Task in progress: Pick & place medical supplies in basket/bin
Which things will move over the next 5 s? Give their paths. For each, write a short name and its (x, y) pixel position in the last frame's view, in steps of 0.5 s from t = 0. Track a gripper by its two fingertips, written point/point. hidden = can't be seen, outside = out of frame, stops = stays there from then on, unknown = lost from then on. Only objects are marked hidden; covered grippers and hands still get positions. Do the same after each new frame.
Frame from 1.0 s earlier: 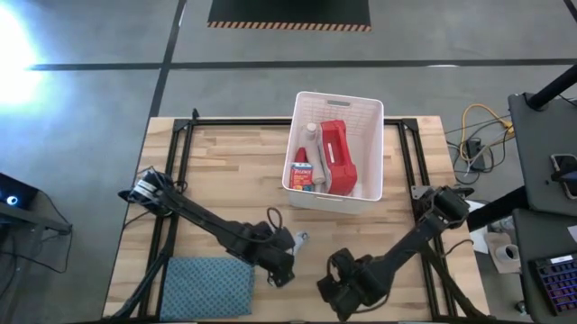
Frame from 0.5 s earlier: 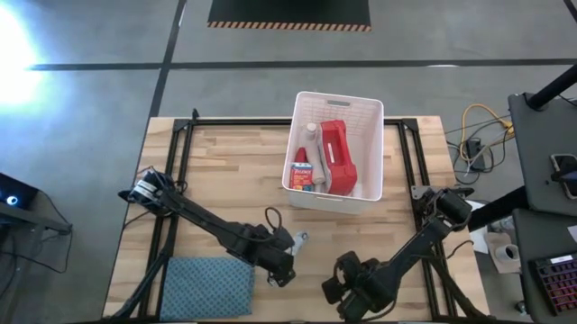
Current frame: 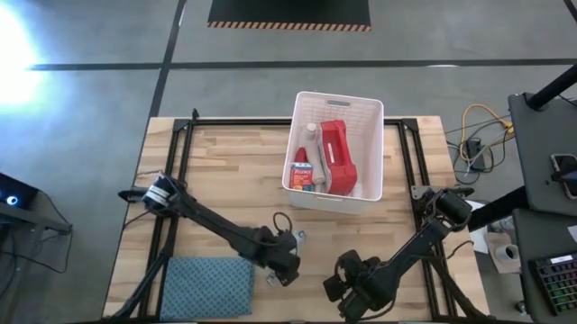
white patterned gauze packet: (284, 257) (281, 249) (280, 211) (298, 131) (303, 160) (304, 166) stops
robot's left gripper: (279, 250)/(290, 265) (282, 243)/(286, 250) (274, 182)/(281, 189) (291, 121)/(302, 126) (236, 114)/(243, 126) (216, 171)/(213, 184) (219, 190)/(204, 204) (198, 177)/(187, 193) (207, 168)/(200, 184) (216, 169)/(211, 184) (217, 172)/(211, 185)
robot's right gripper: (336, 277)/(350, 271) (337, 277)/(350, 271) (340, 273)/(352, 267) (336, 271)/(348, 266) (343, 255)/(356, 250) (348, 210)/(356, 201) (313, 214)/(309, 202) (363, 191)/(361, 179) (385, 192)/(381, 178) (377, 206)/(372, 192) (376, 191)/(373, 178)

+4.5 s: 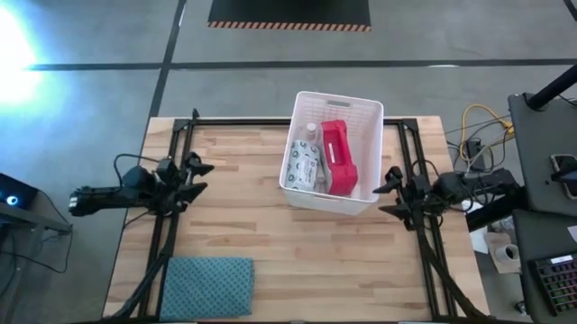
white patterned gauze packet: (303, 166) (302, 165) (302, 164) (299, 163) (293, 162) stops
white plastic basket: (334, 152) (334, 152) (333, 151) (329, 150) (321, 147) stops
red first aid case: (338, 157) (337, 157) (337, 157) (334, 153) (327, 145) stops
white plastic bottle: (313, 154) (312, 153) (311, 153) (309, 150) (303, 146) stops
robot's left gripper: (216, 169)/(211, 184) (217, 172)/(211, 185) (217, 174)/(209, 187) (217, 174)/(210, 186) (217, 174)/(209, 186) (220, 175)/(213, 187) (222, 174)/(217, 185) (223, 172)/(219, 183) (227, 176)/(224, 187) (234, 180)/(233, 191) (237, 185)/(238, 195)
robot's right gripper: (377, 206)/(372, 192) (376, 191)/(373, 178) (415, 242)/(398, 236) (364, 205)/(364, 194) (367, 209)/(363, 196) (370, 212)/(365, 202) (369, 203)/(365, 197) (366, 192)/(363, 187) stops

